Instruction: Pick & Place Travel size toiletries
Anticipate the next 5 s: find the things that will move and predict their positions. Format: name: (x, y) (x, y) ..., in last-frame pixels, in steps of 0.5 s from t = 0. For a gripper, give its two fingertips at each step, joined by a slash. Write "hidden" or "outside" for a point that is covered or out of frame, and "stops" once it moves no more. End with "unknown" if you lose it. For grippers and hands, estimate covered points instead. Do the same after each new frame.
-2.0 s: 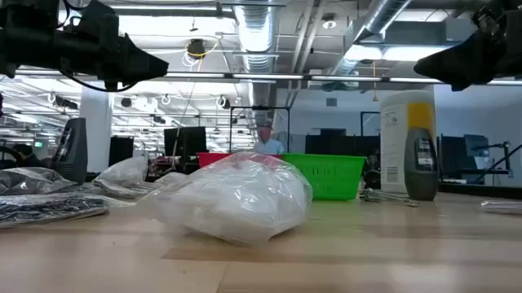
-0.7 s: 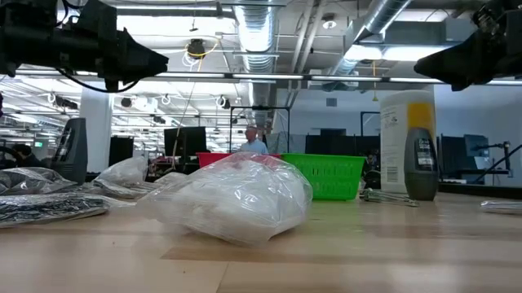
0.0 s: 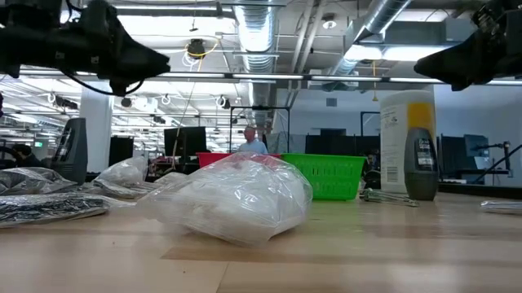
dark gray roll-on deodorant: (70, 155) (70, 155) (70, 155) (70, 155) (70, 155) (70, 155) (70, 155) (70, 155) (72, 155) (76, 155) (86, 151)
robot's left gripper: (172, 71)/(172, 65) (163, 89)/(163, 84) (138, 102)/(138, 93) (131, 117)/(134, 108) (117, 131)/(124, 123) (102, 136)/(109, 130) (90, 143)/(95, 138) (72, 164)/(79, 161) (72, 174)/(78, 171) (77, 172)/(83, 170) (92, 158)/(98, 152)

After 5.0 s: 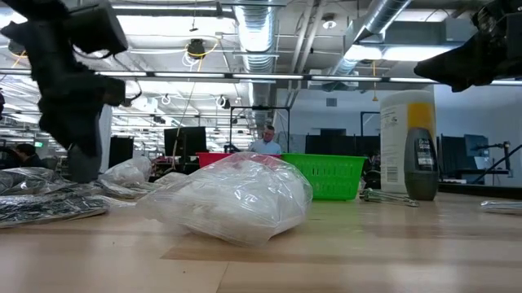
dark gray roll-on deodorant: (83, 152) (120, 133) (188, 121) (232, 129) (242, 143) (245, 147) (246, 152) (251, 156) stops
robot's left gripper: (88, 161)/(95, 155) (125, 137)/(133, 129) (189, 123)/(197, 116) (231, 131)/(240, 125) (241, 142)/(251, 137) (243, 147)/(252, 142) (244, 151)/(254, 148) (244, 151)/(256, 148) (244, 147)/(256, 144) (213, 133)/(224, 131) (156, 138)/(170, 132)

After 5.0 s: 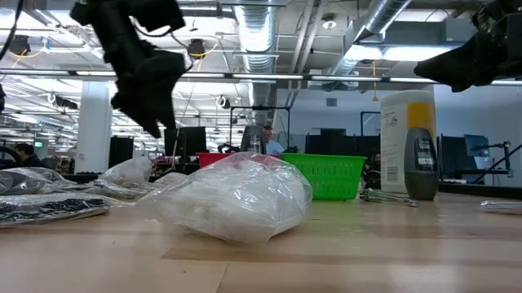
clear bag labeled Vanity Pack: (127, 173) (127, 173) (127, 176) (130, 172) (143, 160) (199, 115) (249, 52) (271, 16) (282, 3) stops
robot's left gripper: (156, 138)/(170, 132) (132, 158)/(147, 157) (131, 168)/(140, 169) (138, 164)/(138, 165) (151, 149)/(151, 149) (208, 104)/(208, 104) (252, 37)/(252, 37) outside outside stops
robot's right gripper: (416, 67)/(413, 71) (416, 67)/(413, 71) (416, 67)/(413, 71) (416, 67)/(413, 71) (416, 67)/(413, 71) (416, 60)/(413, 67) (410, 35)/(406, 44) (370, 12)/(367, 20) (320, 10)/(317, 23) outside/(302, 10) outside/(302, 1)

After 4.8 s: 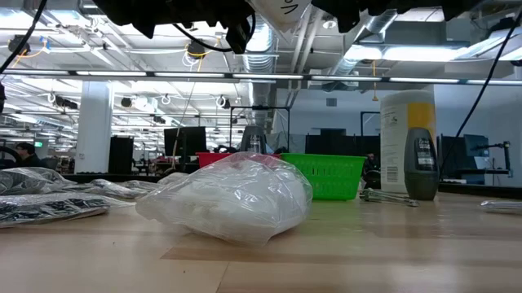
clear bag labeled Vanity Pack: (281, 2) (278, 5) (276, 9) (279, 18) (296, 48) (307, 103) (310, 142) (310, 157) (325, 172) (336, 177) (338, 177)
robot's left gripper: outside outside outside (280, 6)/outside (278, 31)/(276, 20) (276, 29)/(274, 17) stops
robot's right gripper: outside/(308, 0) outside/(301, 1) (300, 2)/(300, 3) (306, 2)/(306, 2) (324, 35)/(324, 35) (332, 85)/(332, 85) (324, 127)/(324, 127) (317, 142)/(317, 144) (317, 132)/(318, 137) (327, 145)/(331, 147) (331, 149)/(337, 149)

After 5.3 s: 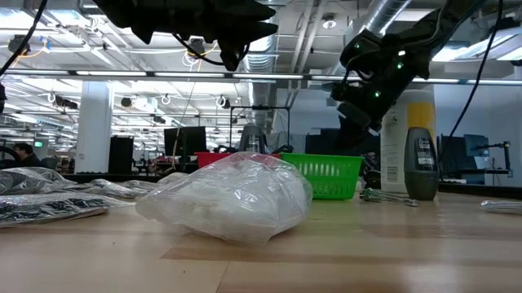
clear bag labeled Vanity Pack: (338, 177) (338, 177) (338, 177) (337, 171) (328, 129) (316, 84) (309, 60) (299, 44) (292, 39) (294, 45) (296, 67)
robot's left gripper: (276, 27)/(274, 15) (276, 27)/(274, 15) (276, 28)/(274, 16) (276, 28)/(274, 16) (276, 28)/(274, 17) (278, 40)/(277, 32) (277, 46)/(278, 34) (277, 45)/(279, 34) (281, 27)/(281, 23) (280, 27)/(280, 26) (282, 52)/(282, 51)
robot's right gripper: (333, 154)/(338, 154) (327, 181)/(332, 178) (330, 182)/(331, 181) (331, 172)/(331, 172) (326, 112)/(326, 112) (320, 63)/(320, 63) (311, 35)/(311, 35) (308, 26)/(308, 26) (304, 23)/(304, 23) (304, 22)/(304, 23) (324, 24)/(321, 32)

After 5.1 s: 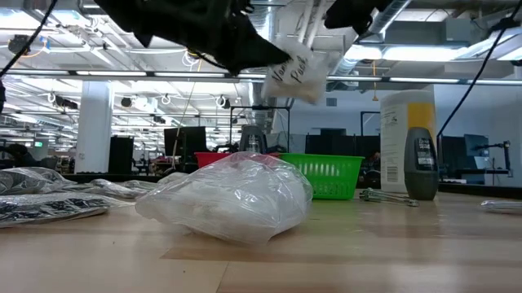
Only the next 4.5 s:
clear bag labeled Vanity Pack: (297, 72) (306, 92) (314, 113) (323, 133) (325, 137) (325, 145) (325, 155) stops
robot's left gripper: (288, 61)/(288, 61) (309, 107)/(309, 107) (309, 116)/(309, 116) (316, 122)/(316, 122) (318, 123)/(319, 122) (317, 121)/(322, 117) (306, 88)/(310, 82) (243, 93)/(244, 88) (182, 144)/(183, 144) (179, 167)/(178, 172)
robot's right gripper: (328, 18)/(325, 27) (342, 21)/(339, 30) stops

